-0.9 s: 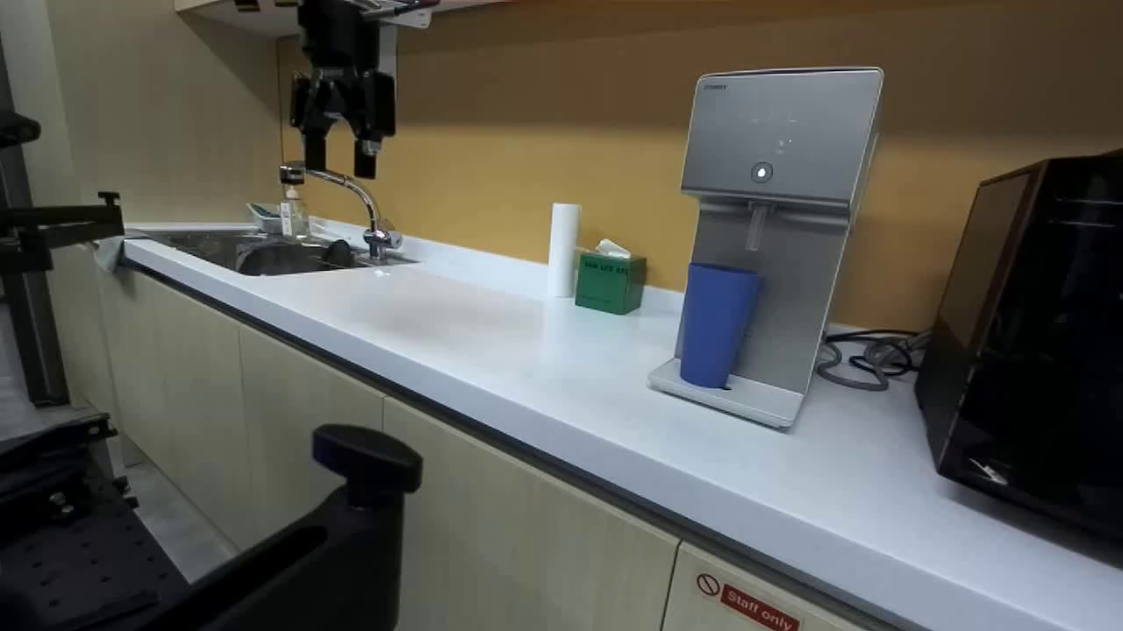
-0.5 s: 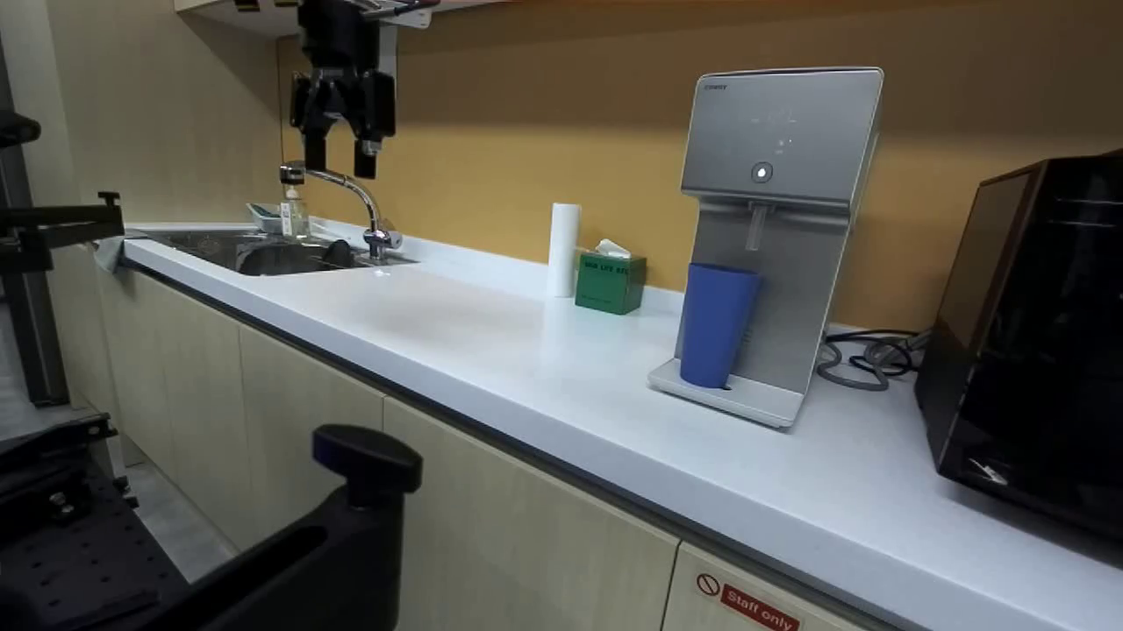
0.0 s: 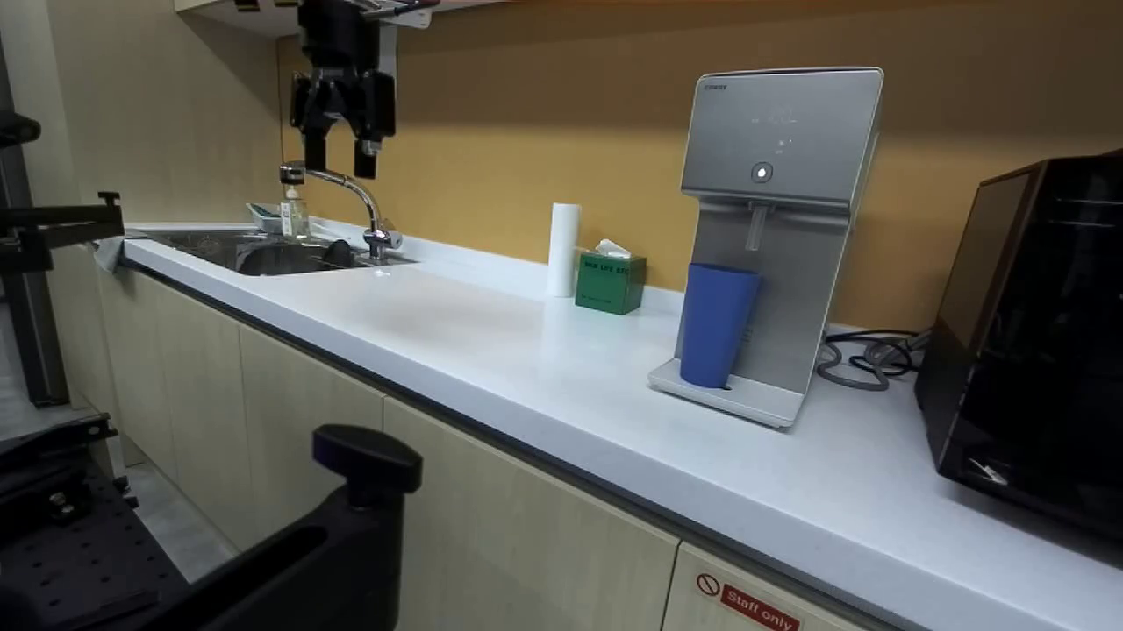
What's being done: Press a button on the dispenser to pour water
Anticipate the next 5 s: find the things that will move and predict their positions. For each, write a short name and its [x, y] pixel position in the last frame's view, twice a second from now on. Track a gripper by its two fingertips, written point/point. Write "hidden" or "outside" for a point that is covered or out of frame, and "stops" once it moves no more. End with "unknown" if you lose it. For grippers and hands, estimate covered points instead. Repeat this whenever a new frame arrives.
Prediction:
gripper: [363, 178]/[317, 172] [430, 172]/[388, 167] [561, 154]/[518, 163] [600, 143]/[558, 155] [671, 131]/[624, 147] [722, 161]/[698, 165] [734, 167]/[734, 167] [747, 165]/[746, 165] [728, 174]/[728, 174] [750, 170]/[749, 170] [761, 177]/[761, 177]

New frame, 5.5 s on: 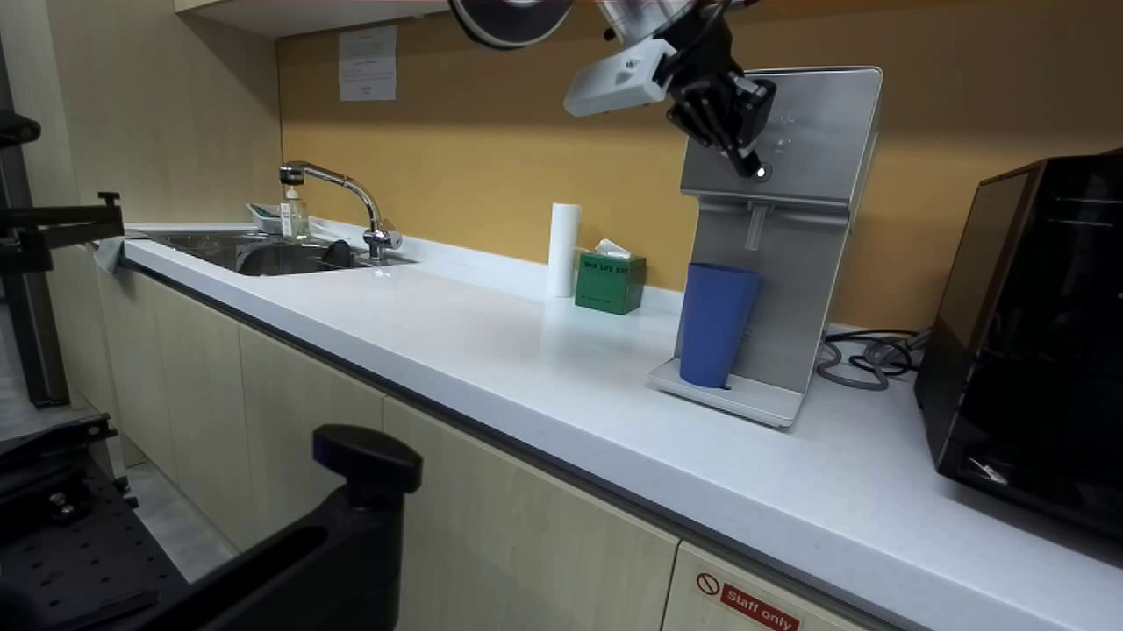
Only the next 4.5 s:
gripper: [754, 173]/[753, 173] [760, 176]/[759, 176] [763, 183]/[763, 183] [763, 184]/[762, 184] [763, 184]/[762, 184] [764, 166]/[764, 166] [752, 145]/[747, 146] [715, 121]/[675, 128] [707, 125]/[645, 136] [691, 143]/[632, 150]

